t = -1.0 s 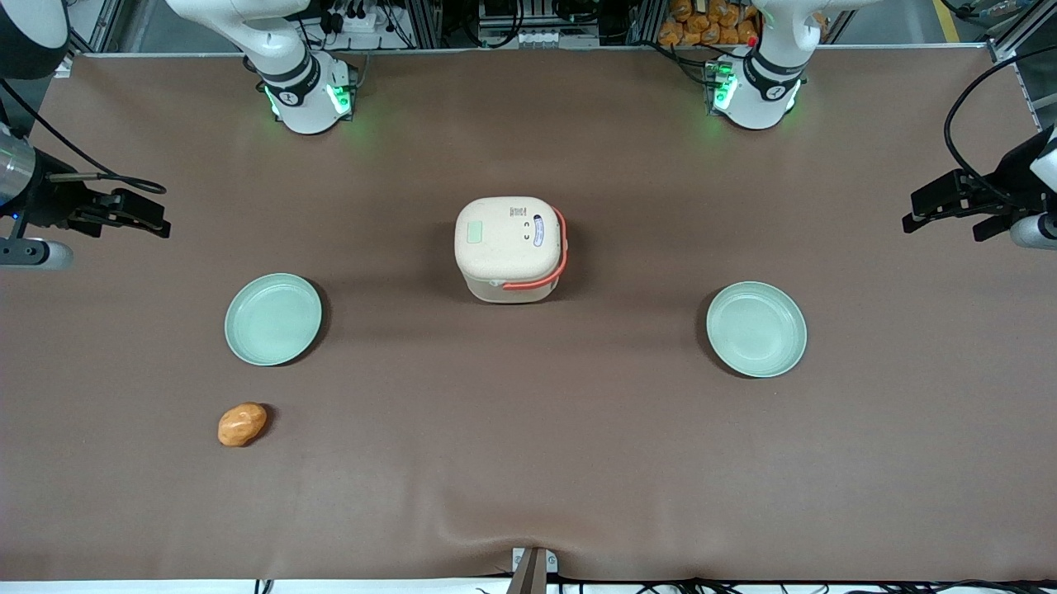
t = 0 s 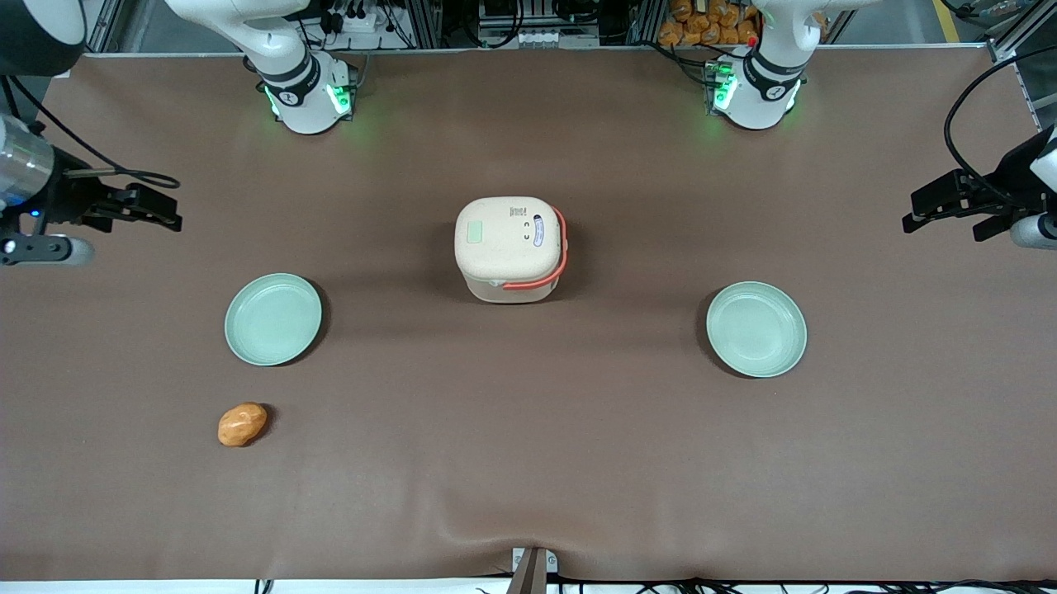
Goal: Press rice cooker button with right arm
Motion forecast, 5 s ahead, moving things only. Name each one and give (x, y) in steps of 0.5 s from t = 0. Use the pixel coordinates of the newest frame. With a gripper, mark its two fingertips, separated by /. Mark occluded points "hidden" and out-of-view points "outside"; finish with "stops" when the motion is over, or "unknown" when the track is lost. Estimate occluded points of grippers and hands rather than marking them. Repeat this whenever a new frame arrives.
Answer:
gripper: (112, 226)/(176, 225) (142, 220)/(206, 215) (231, 222)/(292, 207) (387, 209)/(414, 202) (445, 224)/(446, 223) (462, 230)/(463, 230) (467, 232)/(468, 232) (471, 230)/(471, 230) stops

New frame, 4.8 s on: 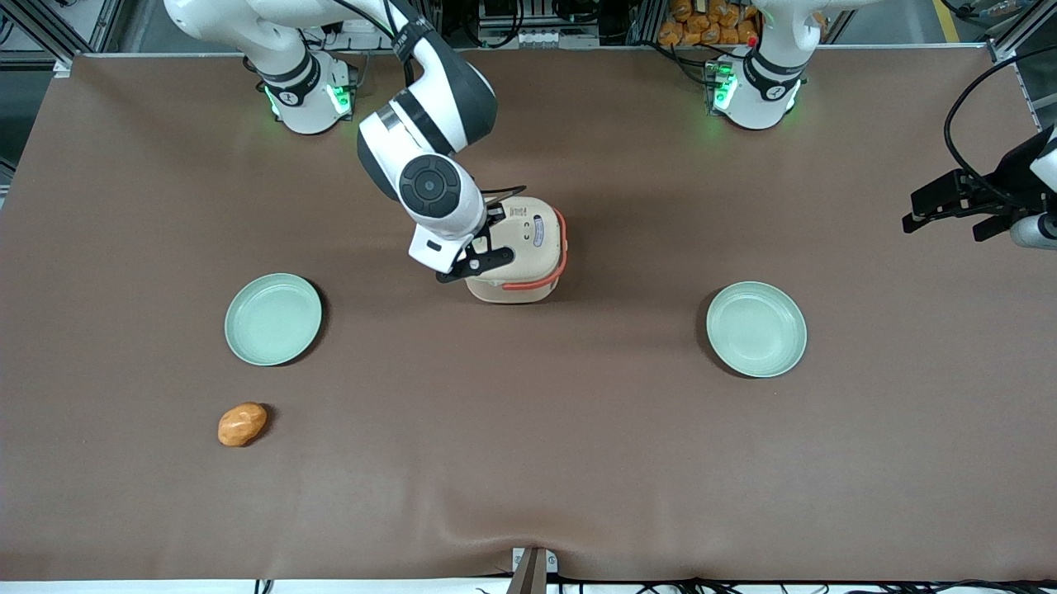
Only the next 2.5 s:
cream rice cooker lid: (507, 238) (529, 224) (550, 211) stops
gripper: (474, 230)/(475, 229) (444, 234)/(474, 224) (337, 229)/(394, 217) (170, 226)/(229, 228) (92, 232)/(155, 231) (76, 232)/(140, 231)

